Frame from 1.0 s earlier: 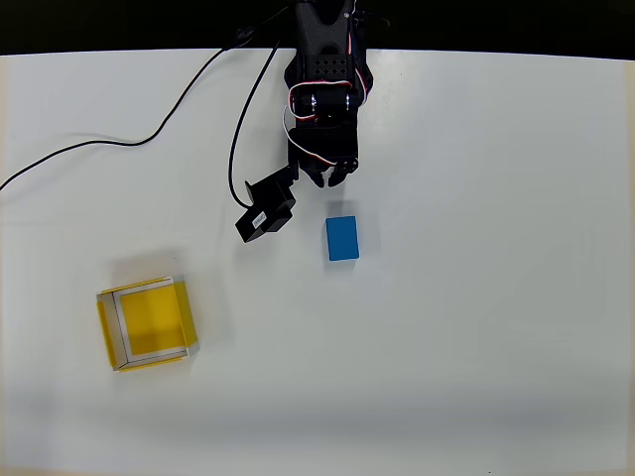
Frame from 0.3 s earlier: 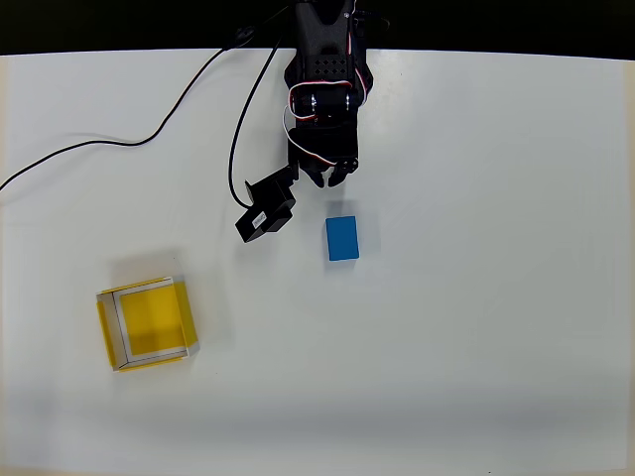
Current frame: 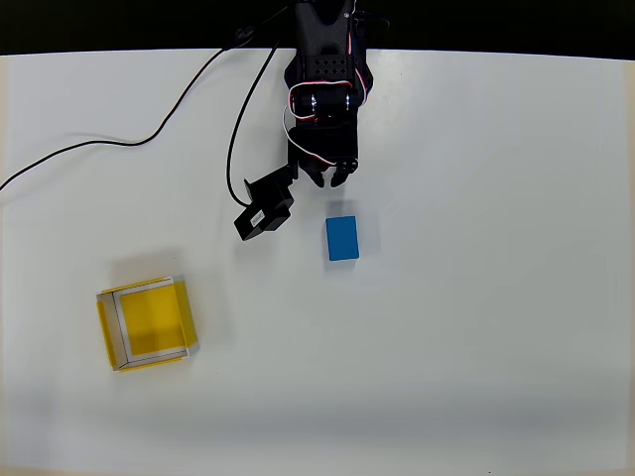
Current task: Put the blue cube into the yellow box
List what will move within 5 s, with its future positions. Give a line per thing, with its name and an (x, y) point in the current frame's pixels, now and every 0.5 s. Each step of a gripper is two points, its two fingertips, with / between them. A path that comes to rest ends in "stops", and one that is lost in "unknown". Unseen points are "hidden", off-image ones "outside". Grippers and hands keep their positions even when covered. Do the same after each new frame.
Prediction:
blue cube: (342, 238) (342, 238) (342, 238) (342, 238) (342, 238) (342, 238) (342, 238) (338, 242) (263, 271) (187, 300) (130, 315)
gripper: (323, 186)/(325, 186) (320, 192)/(340, 192) (304, 237)/(357, 237) (305, 253)/(359, 253) (320, 253)/(373, 251) (318, 238)/(369, 236) (324, 245)/(363, 243) (324, 249)/(349, 247) (288, 277)/(314, 275) (185, 330)/(213, 336) (104, 302)/(128, 317)

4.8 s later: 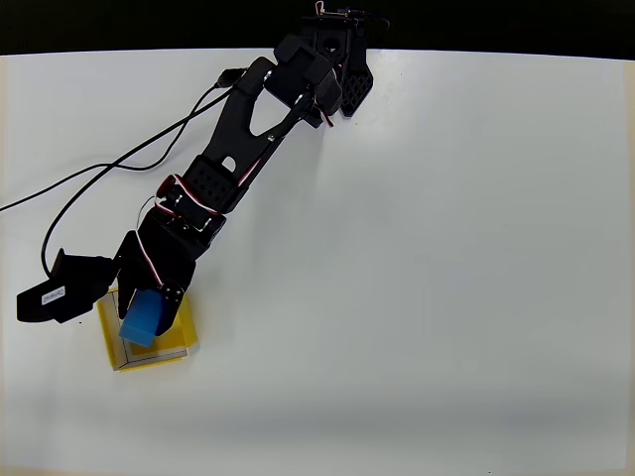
blue cube: (142, 317) (111, 310) (122, 327) (132, 338) (148, 314) stops
gripper: (123, 321)/(149, 334) (95, 310)/(119, 325) (102, 331)/(126, 345) (116, 339)/(140, 353) (115, 342)/(142, 357) (152, 343)/(169, 350) (250, 290)/(252, 290) (301, 247)/(301, 247) (309, 199)/(309, 199) (311, 185)/(311, 185) (311, 185)/(311, 185)

